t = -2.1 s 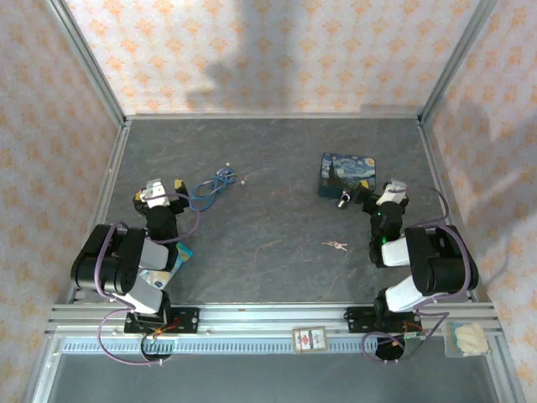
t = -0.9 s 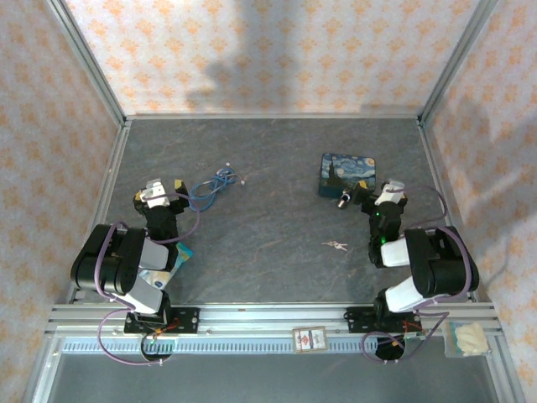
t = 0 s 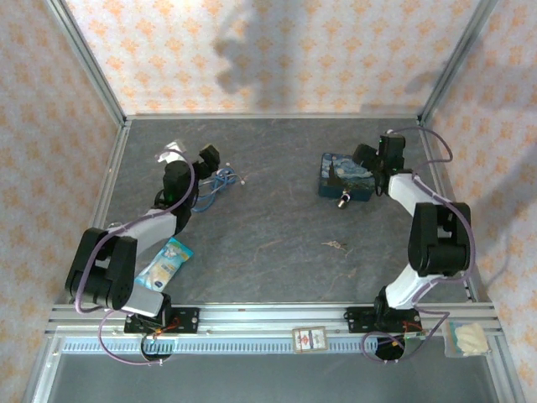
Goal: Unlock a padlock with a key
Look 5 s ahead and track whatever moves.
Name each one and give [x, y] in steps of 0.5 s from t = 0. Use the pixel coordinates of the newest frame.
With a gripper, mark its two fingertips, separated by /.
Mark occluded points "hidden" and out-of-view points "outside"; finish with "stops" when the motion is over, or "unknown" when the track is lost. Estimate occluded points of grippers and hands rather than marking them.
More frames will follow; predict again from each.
blue Starry Night tin box: [347, 176] [333, 178] [289, 183] [284, 184] stops
small metal padlock: [344, 200] [333, 201] [297, 206] [292, 208] stops
silver keys on a ring: [336, 245] [336, 245] [336, 245] [336, 245] [336, 245] hidden hidden hidden hidden hidden [310, 266]
robot's left gripper: [192, 154]/[215, 145] [212, 178]/[231, 169] [217, 176]/[234, 168] [242, 181]/[258, 177] [258, 178]/[275, 176] [260, 178]/[275, 176] [254, 181]/[269, 178] [248, 179]/[262, 177] [247, 184]/[262, 179] stops
robot's right gripper: [356, 153]/[380, 157] [340, 167]/[358, 169] [293, 169]/[308, 168] [307, 172]/[325, 171] [322, 229]/[336, 230] [315, 241]/[328, 241] [320, 248]/[333, 247] [312, 253]/[324, 253] [318, 256]/[323, 255] [310, 259]/[320, 257] [317, 262]/[317, 262]

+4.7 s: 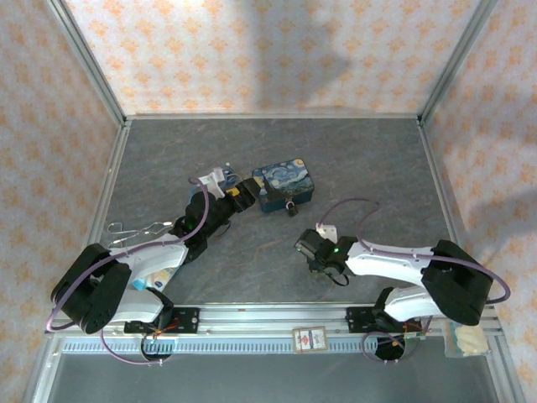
silver keys on a ring: [315, 273] [307, 261] [300, 252] hidden hidden hidden hidden [297, 242] hidden hidden hidden
robot's left gripper: [247, 187]/[263, 182] [249, 187]/[264, 182] [250, 192]/[263, 187] [251, 199]/[264, 195] [251, 195]/[265, 192] [255, 205]/[267, 199] [270, 222]/[277, 212] [269, 214]/[277, 206] [268, 214]/[278, 206] [269, 210]/[278, 202] [269, 209]/[278, 201]
robot's right gripper: [313, 263]/[319, 262] [309, 258]/[309, 258] [294, 236]/[294, 236] [289, 246]/[302, 244] [294, 249]/[298, 248] [298, 235]/[298, 235] [294, 227]/[294, 227] [300, 242]/[302, 242] [290, 242]/[302, 237] [291, 249]/[303, 243] [298, 244]/[302, 242]

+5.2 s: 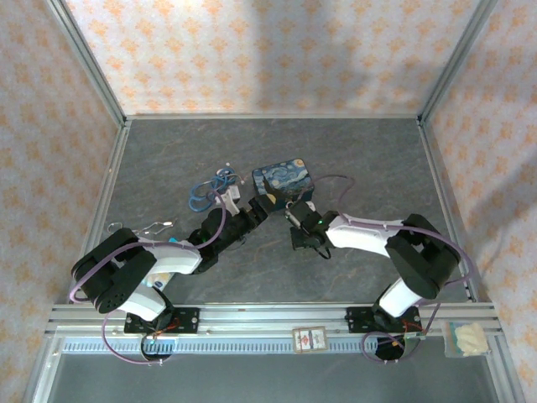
silver keys on a ring: hidden [292, 233] [288, 219] [284, 212] [284, 212] [284, 214] [285, 215] [287, 216] [288, 217] [286, 211] [281, 199]
robot's left gripper: [268, 209]/[278, 200] [271, 208]/[279, 201] [279, 214]/[284, 208] [283, 213]/[285, 211] [286, 209]/[286, 209] [284, 200]/[284, 200] [289, 210]/[289, 210] [286, 210]/[286, 210] [286, 211]/[286, 211] [286, 208]/[286, 208] [271, 193]/[277, 191]
robot's right gripper: [299, 238]/[299, 238] [295, 230]/[295, 230] [289, 214]/[289, 214] [286, 212]/[286, 212] [286, 212]/[286, 212] [291, 205]/[296, 202] [284, 213]/[288, 208] [283, 217]/[288, 212] [285, 215]/[289, 212] [284, 213]/[284, 213] [289, 200]/[289, 200]

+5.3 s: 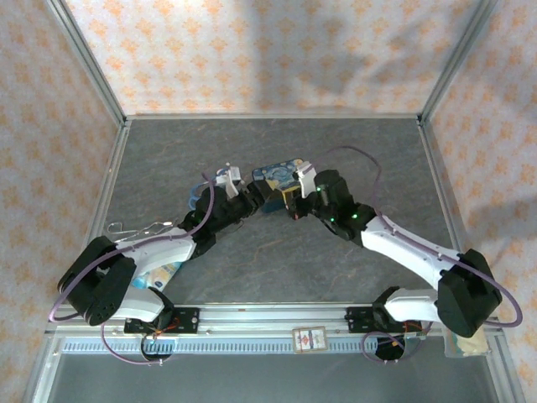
robot's left gripper: [272, 192]/[278, 186] [275, 191]/[279, 183] [280, 187]/[282, 182] [282, 187]/[283, 184] [283, 187]/[283, 187] [279, 181]/[279, 181] [278, 172]/[278, 172] [277, 173]/[277, 173] [279, 177]/[279, 177] stops
robot's right gripper: [282, 193]/[282, 193] [282, 190]/[282, 190] [277, 193]/[277, 193] [275, 196]/[275, 196] [276, 197]/[277, 195] [287, 176]/[299, 168] [279, 183]/[285, 176] [276, 190]/[279, 184] stops

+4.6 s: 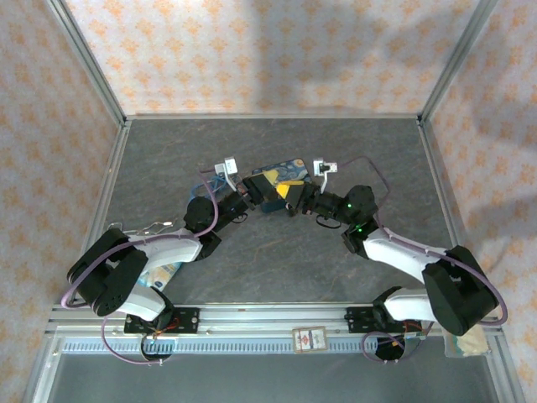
blue Starry Night tin box: [283, 185] [283, 185] [283, 185] [283, 185] [283, 185] [283, 185] [283, 183] [280, 179] [277, 175] [282, 175] [286, 174]
small metal padlock: [291, 208] [291, 208] [291, 208] [291, 208] [291, 208] [292, 206] [293, 204] [290, 199] [287, 194] [290, 193] [292, 191]
silver keys on a ring: [280, 195] [280, 195] [280, 196] [297, 193] [315, 191] [325, 191] [327, 191] [319, 203] [311, 214] stops
robot's left gripper: [279, 176]/[279, 176] [282, 179]/[282, 179] [279, 178]/[280, 181] [259, 183]/[265, 182] [287, 220]/[297, 215] [289, 214]/[303, 209] [295, 206]/[306, 204] [297, 202]/[297, 202] [297, 197]/[297, 197] [301, 195]/[301, 195] [301, 194]/[301, 194]
robot's right gripper: [277, 191]/[277, 188] [277, 191]/[277, 187] [277, 190]/[277, 190] [282, 195]/[282, 195] [308, 188]/[308, 188] [324, 190]/[324, 190] [325, 189]/[325, 189] [323, 196]/[323, 196] [309, 214]/[309, 214] stops

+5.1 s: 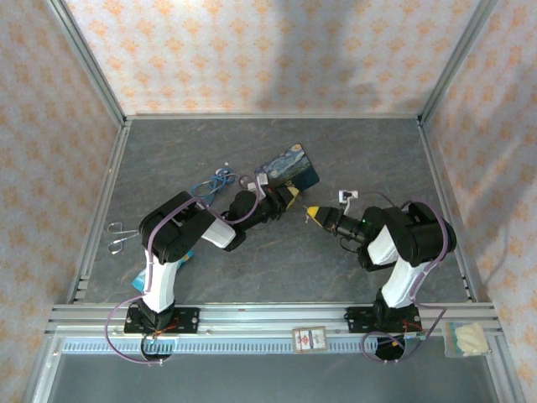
blue Starry Night tin box: [287, 174] [287, 174] [287, 174] [286, 174] [285, 173] [285, 172] [283, 172] [282, 171] [285, 172] [289, 172] [300, 175]
small metal padlock: [293, 191] [293, 191] [293, 191] [292, 190] [291, 188] [290, 188] [289, 189] [289, 190] [290, 187] [292, 183] [296, 180]
silver keys on a ring: [306, 213] [305, 212] [304, 209] [303, 206] [302, 203] [301, 201] [300, 200] [300, 200] [300, 197] [302, 193] [308, 191]
robot's right gripper: [307, 213]/[307, 213] [306, 211]/[306, 211] [306, 209]/[306, 209] [306, 206]/[306, 206] [303, 204]/[303, 204] [305, 204]/[305, 204] [303, 202]/[303, 202] [302, 203]/[302, 203] [302, 196]/[302, 196] [302, 194]/[302, 194] [307, 191]/[307, 191]

